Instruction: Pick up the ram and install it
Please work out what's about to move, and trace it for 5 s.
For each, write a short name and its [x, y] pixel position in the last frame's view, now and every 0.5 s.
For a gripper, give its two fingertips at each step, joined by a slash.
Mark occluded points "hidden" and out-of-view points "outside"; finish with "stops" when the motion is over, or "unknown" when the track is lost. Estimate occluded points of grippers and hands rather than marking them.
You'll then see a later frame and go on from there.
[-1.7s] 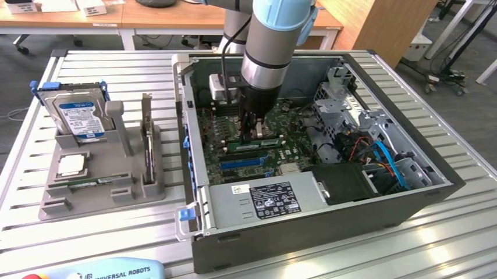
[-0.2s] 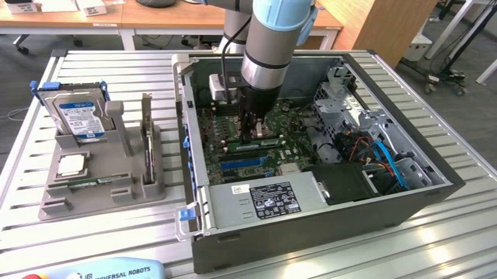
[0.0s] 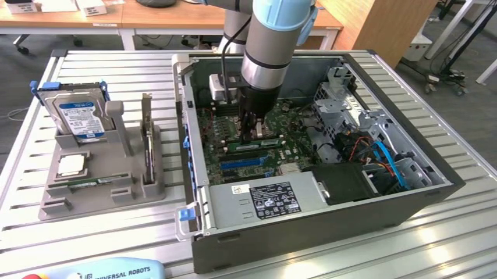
gripper: [244, 142]/[244, 142] [244, 142]/[244, 142] [244, 143]/[244, 143] [244, 143]/[244, 143] [244, 142]/[244, 142] [245, 140]/[245, 140] [245, 137]/[245, 137] [246, 134]/[246, 134] [246, 132]/[246, 132] stops

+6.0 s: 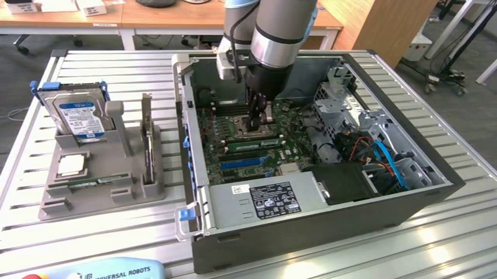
gripper: [251, 129]/[251, 129] [256, 129]/[256, 129] [261, 128]/[261, 128] stops

